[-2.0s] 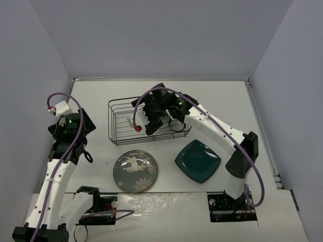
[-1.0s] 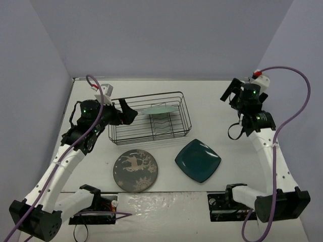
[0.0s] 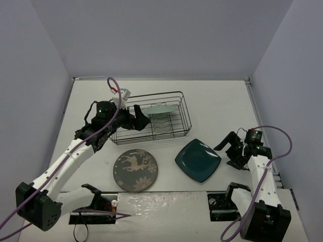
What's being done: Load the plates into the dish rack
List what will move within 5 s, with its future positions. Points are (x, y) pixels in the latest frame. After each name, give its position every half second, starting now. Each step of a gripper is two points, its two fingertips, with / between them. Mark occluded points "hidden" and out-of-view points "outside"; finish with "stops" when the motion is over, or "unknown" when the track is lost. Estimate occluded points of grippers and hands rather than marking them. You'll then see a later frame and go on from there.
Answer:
dark teal square plate: (198, 161) (198, 161) (197, 160) (196, 159) (194, 159) (190, 158) (191, 156) (197, 145) (218, 139) (225, 121) (199, 104)
robot's left gripper: (135, 117)/(150, 120) (136, 118)/(151, 120) (134, 116)/(150, 118) (131, 111)/(147, 114) (130, 109)/(147, 111) (127, 108)/(145, 110) (126, 107)/(144, 109) (124, 108)/(142, 110) (122, 107)/(141, 108) (124, 105)/(143, 107) (125, 105)/(143, 107)
robot's right gripper: (214, 149)/(227, 162) (210, 151)/(221, 165) (209, 150)/(218, 162) (208, 147)/(215, 158) (207, 149)/(213, 157) (208, 153)/(210, 156) (209, 153)/(210, 154) (215, 140)/(216, 141) (233, 136)/(234, 137) (245, 125)/(246, 126) (227, 94)/(228, 94)

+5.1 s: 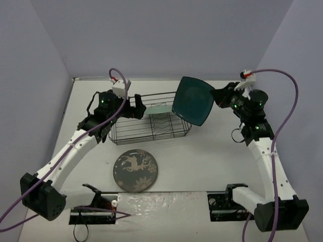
dark teal square plate: (193, 101) (184, 104) (181, 103) (181, 103) (178, 103) (169, 104) (163, 112) (163, 111) (160, 110) stops
black wire dish rack: (150, 118) (150, 118) (150, 118) (150, 118) (150, 118) (150, 118) (150, 118) (148, 115) (148, 113) stops
pale green plate: (160, 110) (160, 110) (160, 110) (160, 110) (160, 110) (160, 110) hidden (158, 105) (157, 103) stops
robot's left gripper: (129, 104)/(146, 107) (160, 89)/(166, 96) (166, 99)/(166, 96) (171, 97)/(171, 97) (168, 97)/(168, 98) (156, 98)/(157, 99) (153, 106)/(154, 108) (155, 110)/(157, 112) (156, 109)/(157, 111) (154, 111)/(155, 113) (152, 108)/(153, 109)
robot's right gripper: (212, 90)/(213, 90) (197, 89)/(198, 88) (195, 88)/(196, 88) (194, 84)/(195, 83) (192, 83)/(193, 83) (185, 91)/(185, 89) (180, 102)/(180, 100) (181, 104)/(182, 101) (182, 103)/(183, 101) (180, 106)/(180, 104) (178, 102)/(178, 100)

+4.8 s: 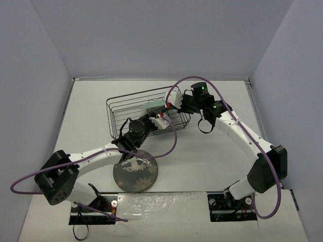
dark teal square plate: (159, 111) (158, 109) (156, 108) (156, 108) (154, 107) (153, 107) (152, 107) (151, 107) (150, 106) (148, 109) (147, 113)
black wire dish rack: (148, 113) (146, 110) (144, 108) (143, 108) (140, 109) (139, 108) stops
pale green plate: (157, 104) (156, 102) (155, 101) (154, 101) (153, 102) (152, 102) stops
robot's left gripper: (153, 111)/(154, 112) (151, 106)/(152, 107) (148, 107)/(156, 116) (141, 106)/(155, 118) (142, 107)/(148, 111) (141, 106)/(143, 109) (143, 107)/(143, 109) (144, 106)/(144, 109) (137, 100)/(143, 118) (113, 88)/(129, 100) (99, 75)/(119, 82)
robot's right gripper: (179, 105)/(179, 103) (176, 99)/(177, 97) (176, 107)/(175, 105) (176, 111)/(176, 109) (170, 110)/(170, 107) (166, 115)/(165, 103) (165, 119)/(164, 106) (159, 110)/(160, 104) (155, 103)/(156, 100) (151, 105)/(152, 103) (156, 111)/(157, 109)

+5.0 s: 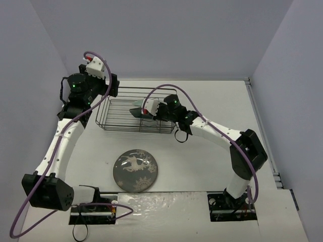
grey round reindeer plate: (135, 171) (135, 171) (135, 171) (135, 171) (135, 171) (135, 171) (135, 171) (135, 171) (134, 171) (136, 173) (153, 154)
robot's left gripper: (99, 75)/(119, 82) (83, 92)/(103, 87) (77, 109)/(96, 99) (85, 142)/(101, 130) (91, 158)/(105, 146) (101, 162)/(115, 151) (111, 167)/(128, 159) (111, 167)/(127, 160) (110, 167)/(126, 160) (108, 151)/(124, 143) (100, 136)/(117, 127)
robot's right gripper: (156, 111)/(157, 109) (153, 125)/(155, 109) (151, 119)/(155, 98) (141, 130)/(157, 113) (147, 170)/(162, 158) (145, 164)/(158, 159) (146, 160)/(155, 159) (145, 163)/(151, 161) (146, 162)/(149, 161) (150, 162)/(151, 161) (165, 138)/(167, 137)

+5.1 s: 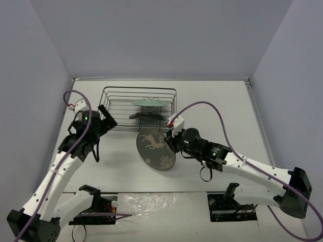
grey round reindeer plate: (156, 150) (152, 133) (148, 119) (146, 119) (145, 119) (146, 123) stops
robot's left gripper: (94, 129)/(111, 118) (85, 109)/(99, 106) (91, 110)/(98, 109) (98, 112)/(99, 112) (98, 111)/(99, 111) (98, 110)/(99, 110) (98, 110)/(99, 110) (99, 110)/(100, 110) (99, 110)/(100, 110) (94, 111)/(107, 110) (67, 97)/(87, 90)
robot's right gripper: (164, 138)/(165, 137) (159, 122)/(160, 121) (150, 113)/(151, 112) (144, 115)/(144, 113) (141, 115)/(141, 114) (141, 123)/(141, 121) (143, 120)/(143, 118) (144, 116)/(144, 115) (141, 122)/(141, 101) (141, 126)/(140, 102) (161, 80)/(182, 70)

